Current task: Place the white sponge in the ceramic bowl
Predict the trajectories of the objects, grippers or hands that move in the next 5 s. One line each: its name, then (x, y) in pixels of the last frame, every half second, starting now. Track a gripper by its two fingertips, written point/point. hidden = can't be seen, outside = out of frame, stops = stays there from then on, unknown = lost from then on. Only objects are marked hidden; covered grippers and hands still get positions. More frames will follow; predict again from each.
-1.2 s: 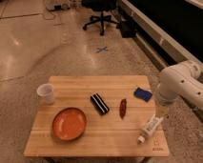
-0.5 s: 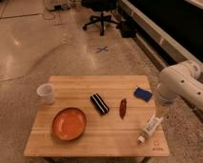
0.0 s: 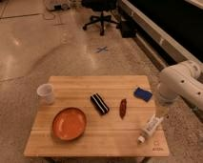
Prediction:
blue sponge: (143, 95) (143, 95) (143, 95) (143, 95) (143, 95) (143, 95) (143, 95) (143, 95) (143, 95) (143, 94) (134, 95)
robot's right gripper: (156, 115)/(151, 97) (156, 115)/(151, 97) (156, 115)/(151, 96) (156, 115)/(151, 96) (147, 107)/(144, 91) (141, 100)/(140, 86) (140, 98)/(140, 85) (141, 98)/(142, 86) (140, 98)/(143, 86) (141, 95)/(142, 91) (137, 92)/(137, 91)

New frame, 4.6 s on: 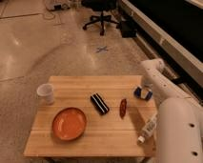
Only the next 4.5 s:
blue sponge: (143, 94) (132, 95) (121, 97) (109, 100) (98, 109) (96, 111) (88, 111) (77, 114) (70, 118) (69, 118)
robot's right gripper: (141, 94)/(141, 91) (134, 92)/(134, 91) (121, 94)/(120, 93) (106, 99)/(105, 98) (95, 109)/(94, 108) (95, 110)/(94, 109) (86, 109)/(85, 108) (78, 115)/(73, 112) (75, 122)/(62, 114) (75, 122)/(62, 114)

